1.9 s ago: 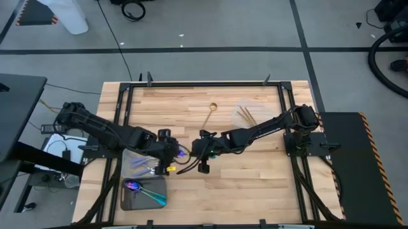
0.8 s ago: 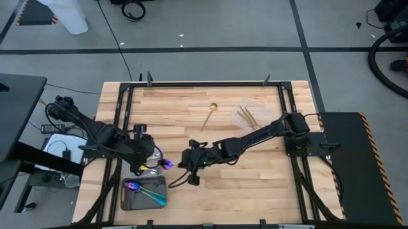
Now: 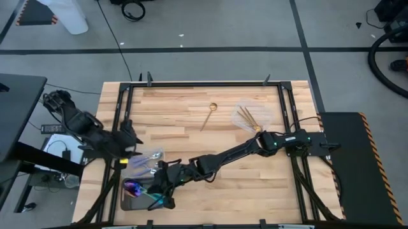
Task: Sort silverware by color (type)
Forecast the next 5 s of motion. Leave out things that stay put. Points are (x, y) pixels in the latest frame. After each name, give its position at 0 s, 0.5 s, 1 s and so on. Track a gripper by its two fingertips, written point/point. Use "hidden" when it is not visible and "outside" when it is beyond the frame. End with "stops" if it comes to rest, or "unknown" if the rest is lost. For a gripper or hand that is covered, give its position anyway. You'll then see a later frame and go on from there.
iridescent spoon: (146, 193) (144, 193) (146, 185) (153, 177) (159, 173) (157, 174) (156, 175) (152, 182) (149, 189) (149, 192) (151, 192)
robot's left gripper: (144, 144)/(143, 154) (143, 137)/(143, 147) (144, 138)/(144, 148) (143, 161)/(140, 171) (138, 165)/(133, 175) (137, 167)/(133, 174) (135, 173)/(134, 174) (130, 177)/(130, 178) (123, 185)/(123, 186) (129, 185)/(129, 186) (133, 185)/(133, 186)
robot's right gripper: (147, 192)/(147, 191) (144, 189)/(144, 188) (145, 186)/(145, 185) (150, 179)/(150, 179) (153, 175)/(154, 175) (151, 175)/(151, 174) (149, 175)/(149, 175) (149, 179)/(149, 176) (156, 186)/(155, 182) (159, 183)/(158, 178) (163, 174)/(161, 167)

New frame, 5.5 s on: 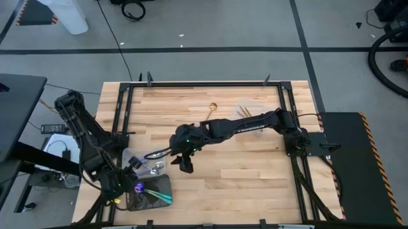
robot's left gripper: (136, 183)/(133, 186) (152, 161)/(152, 164) (161, 148)/(161, 151) (171, 136)/(170, 139) (171, 136)/(170, 136) (164, 131)/(164, 132) (163, 132)/(163, 132) stops
robot's right gripper: (171, 165)/(170, 157) (184, 156)/(185, 149) (195, 140)/(196, 133) (205, 123)/(203, 117) (209, 119)/(206, 113) (210, 116)/(208, 112) (209, 119)/(207, 115) (212, 117)/(210, 113) (212, 119)/(211, 115) (212, 118)/(211, 118) (208, 113)/(208, 113)

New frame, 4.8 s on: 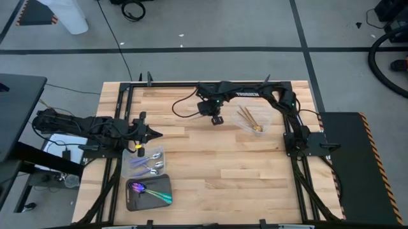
gold spoon: hidden hidden (229, 104) (233, 106) (237, 105) (241, 107) (241, 109) (244, 110) (248, 111) (250, 114) (252, 117)
robot's right gripper: (208, 116)/(208, 116) (211, 106)/(211, 106) (224, 102)/(224, 102) (234, 107)/(234, 106) (239, 108)/(240, 108) (245, 109)/(245, 109) (245, 113)/(245, 113) (246, 116)/(246, 116) (247, 116)/(247, 116) (256, 117)/(257, 117) (254, 119)/(256, 116)

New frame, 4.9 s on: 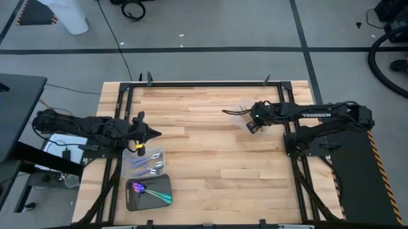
robot's left gripper: (162, 134)/(162, 134) (162, 132)/(162, 132) (159, 129)/(159, 129) (158, 126)/(158, 127) stops
robot's right gripper: (255, 121)/(258, 119) (244, 113)/(247, 110) (243, 107)/(245, 104) (249, 105)/(250, 102) (254, 95)/(256, 93) stops

